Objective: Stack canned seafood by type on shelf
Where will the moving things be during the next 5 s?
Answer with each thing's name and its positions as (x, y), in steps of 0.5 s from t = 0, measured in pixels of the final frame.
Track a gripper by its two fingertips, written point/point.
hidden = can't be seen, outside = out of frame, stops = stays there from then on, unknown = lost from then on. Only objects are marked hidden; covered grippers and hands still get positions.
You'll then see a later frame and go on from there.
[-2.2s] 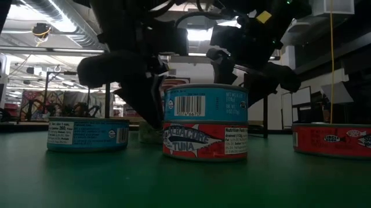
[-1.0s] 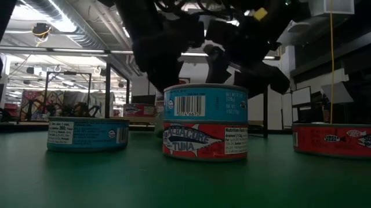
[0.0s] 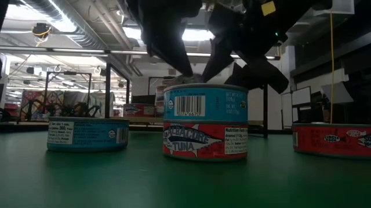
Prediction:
small green can: (189, 92) (191, 90) (193, 87) (195, 85) hidden hidden hidden hidden hidden hidden hidden
robot's left gripper: (190, 75)/(190, 75) (196, 66)/(196, 66) (196, 65)/(197, 65) (184, 59)/(185, 55) (151, 50)/(150, 45) (150, 50)/(149, 45) (151, 50)/(150, 45) (151, 50)/(151, 45) (152, 49)/(151, 44) (148, 45)/(147, 39) (131, 32)/(129, 20)
robot's right gripper: (215, 100)/(203, 82) (210, 94)/(199, 77) (208, 91)/(202, 82) (209, 89)/(204, 79) (210, 91)/(206, 82) (210, 100)/(207, 93) (210, 102)/(207, 95) (211, 104)/(208, 95) (211, 105)/(205, 91) (218, 101)/(209, 88) (223, 93)/(214, 80)

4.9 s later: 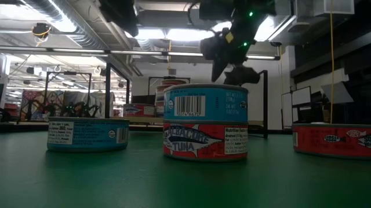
blue seafood can: (88, 134) (88, 134) (88, 134) (90, 134) (101, 132) (119, 131) (143, 115) (162, 89) (173, 66) (175, 62) (178, 59)
robot's left gripper: (137, 35)/(135, 25) (104, 55)/(91, 45) (94, 106)/(79, 107) (86, 124)/(73, 129) (101, 122)/(97, 126) (118, 124)/(118, 124) (149, 103)/(149, 103) (166, 61)/(166, 61) (175, 37)/(175, 37) (179, 26)/(179, 26) (179, 28)/(181, 22)
robot's right gripper: (222, 94)/(213, 81) (230, 95)/(217, 85) (228, 90)/(211, 82) (224, 88)/(208, 80) (228, 85)/(208, 81) (218, 78)/(198, 74) (211, 79)/(193, 70) (210, 78)/(193, 70) (199, 69)/(183, 61) (194, 66)/(184, 61) (194, 66)/(186, 63)

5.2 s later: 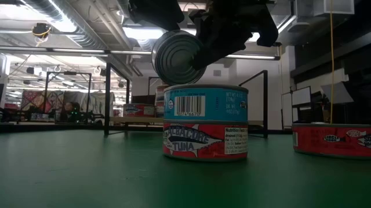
blue seafood can: (179, 58) (175, 54) (171, 50) (172, 51) (170, 56) (161, 64) (149, 64) (139, 82) (143, 94) (142, 99) (142, 99)
robot's left gripper: (178, 29)/(181, 19) (179, 31)/(180, 21) (174, 37)/(174, 31) (172, 38)/(172, 35) (171, 42)/(172, 39) (166, 55)/(165, 56) (150, 48)/(151, 52) (141, 73)/(142, 77) (145, 81)/(146, 86) (144, 92)/(145, 98) (145, 95)/(146, 101)
robot's right gripper: (194, 67)/(187, 64) (191, 64)/(187, 64) (184, 56)/(181, 57) (184, 56)/(181, 57) (187, 61)/(184, 59) (225, 56)/(218, 54) (237, 75)/(231, 72) (235, 86)/(230, 81) (228, 82)/(223, 78) stops

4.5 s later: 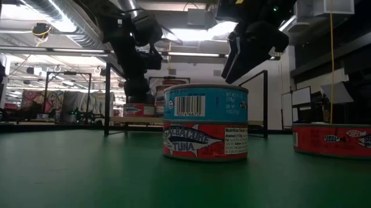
robot's left gripper: (144, 92)/(145, 98) (145, 95)/(146, 101) (146, 95)/(146, 101) (146, 96)/(146, 103) (147, 94)/(147, 104) (151, 88)/(151, 98) (154, 63)/(157, 68) (111, 48)/(103, 17) outside outside outside
robot's right gripper: (228, 82)/(223, 78) (228, 82)/(223, 78) (228, 82)/(223, 78) (228, 82)/(223, 78) (228, 82)/(223, 78) (228, 82)/(223, 78) (231, 83)/(225, 80) (221, 69)/(213, 72) (213, 62)/(207, 67) stops

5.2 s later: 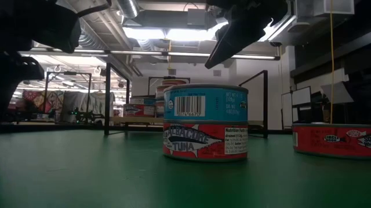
blue seafood can: hidden (0, 138) (21, 139) (104, 135) (144, 132) (167, 128) (172, 122) (172, 118) (168, 108) (167, 96) (170, 89)
robot's left gripper: outside outside (29, 127)/(29, 127) (106, 123)/(106, 123) (141, 119)/(141, 119) (162, 112)/(162, 112) (166, 105)/(166, 105) (165, 100)/(165, 100) (163, 86)/(163, 86) (161, 77)/(161, 77) (160, 69)/(160, 69)
robot's right gripper: (213, 62)/(207, 67) (213, 62)/(207, 67) (212, 61)/(206, 66) (212, 62)/(204, 65) (210, 86)/(196, 78) (207, 87)/(197, 80) (208, 89)/(203, 84) (214, 93)/(210, 90) (197, 83)/(200, 85) (187, 78)/(191, 87) (188, 72)/(192, 88)

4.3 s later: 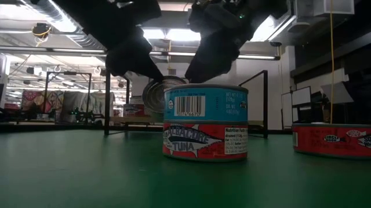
blue seafood can: (166, 99) (169, 92) (172, 85) (175, 79) (176, 69) (177, 60) (173, 42) (168, 22) (165, 11) (166, 14) (166, 16)
robot's left gripper: (162, 78)/(162, 78) (159, 71)/(159, 71) (165, 62)/(165, 62) (169, 57)/(169, 57) (172, 53)/(173, 53) (171, 22)/(169, 37) outside/(152, 21) (154, 1)/(151, 24) (155, 8)/(153, 26) stops
robot's right gripper: (188, 77)/(191, 85) (188, 73)/(191, 88) (187, 69)/(191, 86) (182, 61)/(184, 78) (183, 64)/(184, 74) (182, 51)/(185, 65) (172, 15)/(173, 29) (171, 3)/(171, 18) (171, 3)/(171, 18) (170, 2)/(170, 23) (176, 5)/(175, 27)

